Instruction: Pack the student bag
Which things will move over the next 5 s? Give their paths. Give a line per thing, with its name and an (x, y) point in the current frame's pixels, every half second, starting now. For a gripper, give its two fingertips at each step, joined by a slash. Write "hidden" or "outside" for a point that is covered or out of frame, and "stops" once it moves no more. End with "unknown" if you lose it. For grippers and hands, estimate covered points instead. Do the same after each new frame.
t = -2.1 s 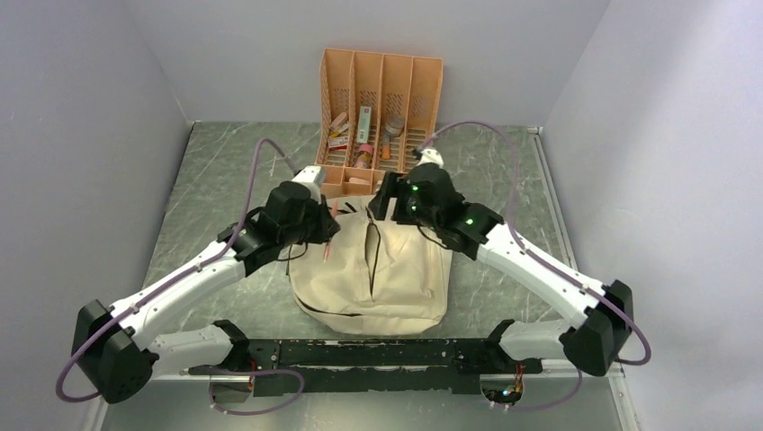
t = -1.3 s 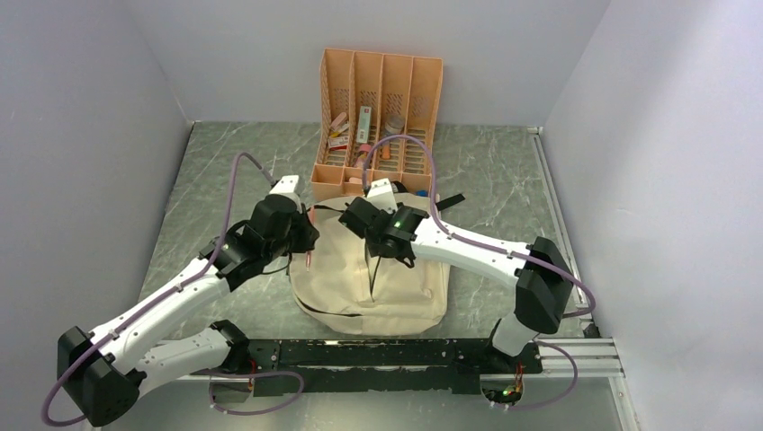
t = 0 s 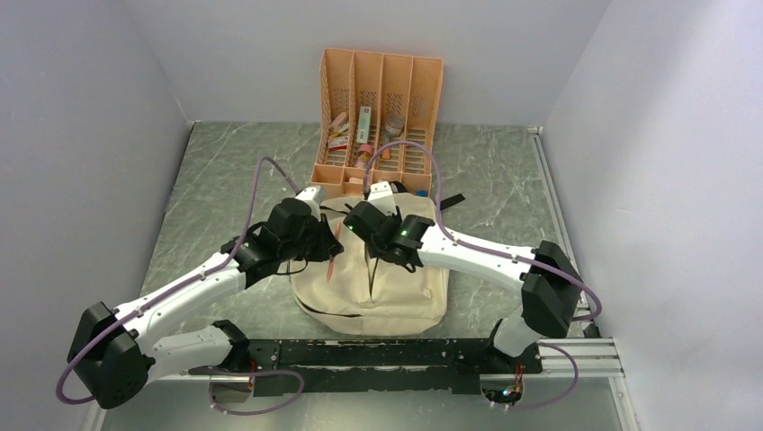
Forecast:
beige backpack: (371, 267) (371, 267) (371, 267) (371, 267) (371, 267) (371, 267) (370, 267) (365, 270) (359, 272) (349, 276) (338, 280)
orange pen: (334, 252) (349, 256) (365, 255) (374, 252) hidden hidden hidden hidden hidden hidden hidden
robot's left gripper: (340, 248)/(342, 248) (355, 256)/(357, 257) (374, 250)/(375, 250) (390, 244)/(391, 244) (387, 245)/(399, 245) (386, 244)/(391, 244) (382, 247)/(387, 248) (378, 252)/(384, 253) (374, 253)/(380, 254) (356, 253)/(362, 253) (350, 250)/(360, 250)
robot's right gripper: (378, 243)/(392, 239) (386, 232)/(386, 232) (384, 232)/(385, 232) (383, 234)/(383, 234) (386, 231)/(387, 231) (380, 228)/(388, 227) (413, 191)/(429, 193) (451, 192)/(468, 199) (418, 229)/(432, 231) (402, 215)/(419, 216) (427, 206)/(445, 209)

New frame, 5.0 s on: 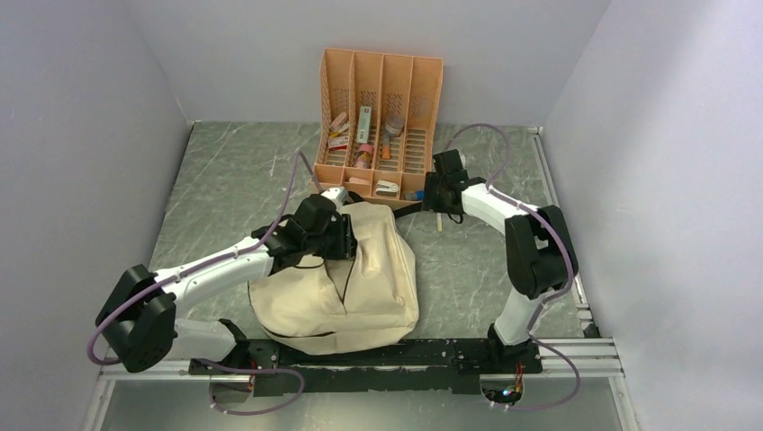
pale yellow pen: (439, 212) (440, 213) (436, 196) (377, 201) (355, 204) (346, 204) hidden hidden (313, 252) (334, 260) hidden
robot's left gripper: (350, 249)/(360, 250) (340, 243)/(350, 243) (330, 222)/(348, 222) (333, 198)/(358, 195) (341, 198)/(356, 195) (352, 195)/(352, 195) (310, 210)/(311, 210) (284, 229)/(285, 228) (319, 246)/(320, 245) (336, 250)/(337, 250) (337, 259)/(338, 259)
robot's right gripper: (427, 207)/(445, 209) (435, 214)/(444, 215) (447, 206)/(447, 206) (378, 202)/(378, 202) (354, 206)/(354, 206) (351, 207)/(353, 206) (346, 212)/(365, 207) (340, 258)/(356, 251) (349, 245)/(349, 245) (345, 239)/(345, 239) (342, 237)/(342, 237)

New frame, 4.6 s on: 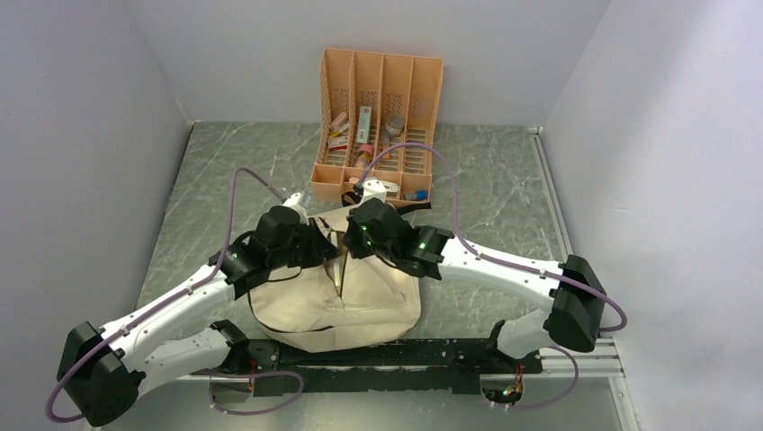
robot's left gripper: (337, 252)/(338, 252) (338, 258)/(339, 258) (333, 253)/(348, 251) (318, 249)/(324, 248) (301, 249)/(318, 245) (302, 248)/(317, 245) (302, 257)/(313, 254) (304, 257)/(313, 255) (304, 256)/(312, 254) (302, 250)/(313, 247) (314, 235)/(326, 231)
robot's right gripper: (345, 238)/(345, 238) (341, 237)/(341, 237) (345, 237)/(345, 237) (348, 242)/(348, 242) (334, 270)/(337, 269) (325, 263)/(338, 258) (325, 222)/(339, 218) (317, 235)/(329, 230) (322, 233)/(322, 233) (328, 224)/(328, 224) (335, 227)/(335, 227)

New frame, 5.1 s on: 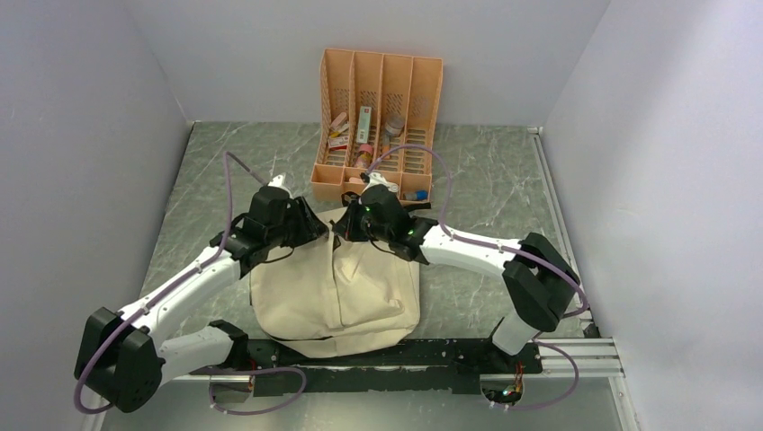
robot's left gripper: (315, 232)/(326, 228) (317, 231)/(327, 227) (316, 236)/(326, 232) (313, 240)/(322, 236) (318, 237)/(328, 235) (326, 226)/(335, 225) (323, 214)/(335, 210) (340, 222)/(349, 219) (342, 228)/(349, 226) (347, 228)/(347, 228) (348, 226)/(348, 226)
robot's right gripper: (335, 227)/(335, 227) (335, 231)/(335, 231) (338, 242)/(338, 242) (335, 253)/(336, 253) (337, 243)/(338, 243) (340, 237)/(340, 237) (341, 237)/(341, 237) (340, 237)/(340, 237) (341, 237)/(341, 237) (340, 237)/(342, 236) (344, 232)/(353, 230)

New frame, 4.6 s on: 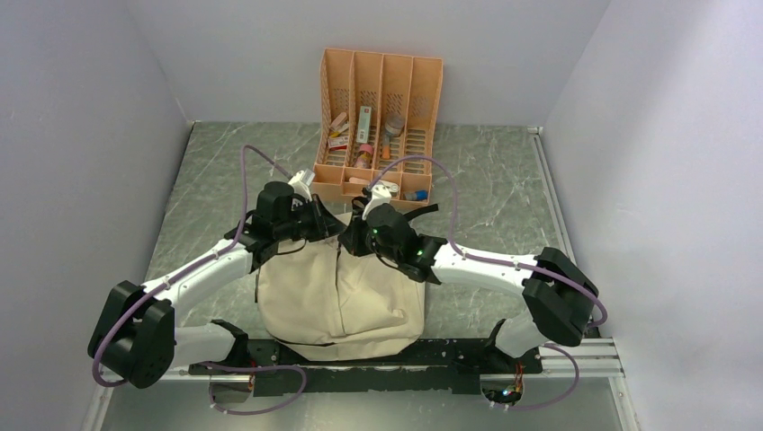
robot's left gripper: (347, 228)/(347, 228) (349, 226)/(349, 226) (350, 224)/(350, 224) (349, 221)/(349, 221) (347, 219)/(349, 219) (317, 223)/(330, 219) (316, 237)/(332, 231) (324, 240)/(341, 232) (336, 240)/(336, 240) (335, 238)/(335, 238) (329, 235)/(330, 235)
robot's right gripper: (340, 236)/(343, 236) (343, 233)/(352, 231) (336, 236)/(342, 234) (336, 232)/(342, 230) (337, 229)/(337, 229) (343, 233)/(343, 233) (339, 234)/(340, 234) (334, 237)/(334, 237) (335, 238)/(335, 238) (335, 245)/(335, 245) (329, 259)/(329, 259)

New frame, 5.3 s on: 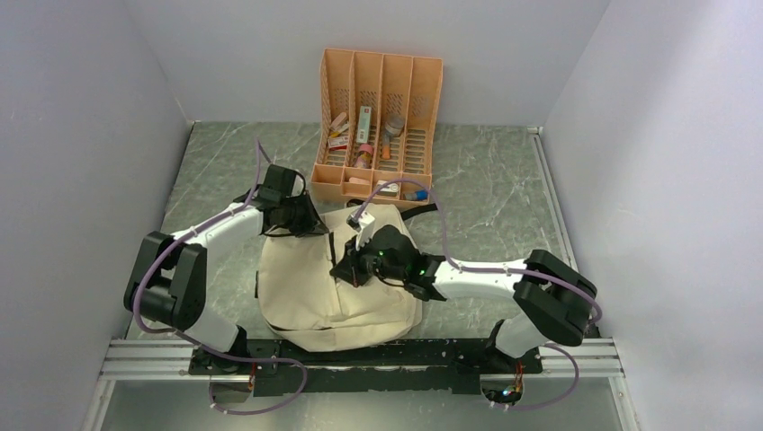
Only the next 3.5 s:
robot's left gripper: (326, 231)/(326, 231) (323, 228)/(323, 228) (315, 223)/(315, 223) (299, 211)/(299, 211) (281, 177)/(296, 172) (235, 173)/(270, 169) (219, 208)/(255, 199) (212, 209)/(249, 198)
robot's right gripper: (331, 272)/(331, 272) (336, 288)/(337, 288) (337, 302)/(337, 302) (346, 321)/(348, 318) (340, 272)/(359, 256) (419, 190)/(453, 190) (454, 192)/(486, 202) (455, 193)/(488, 202)

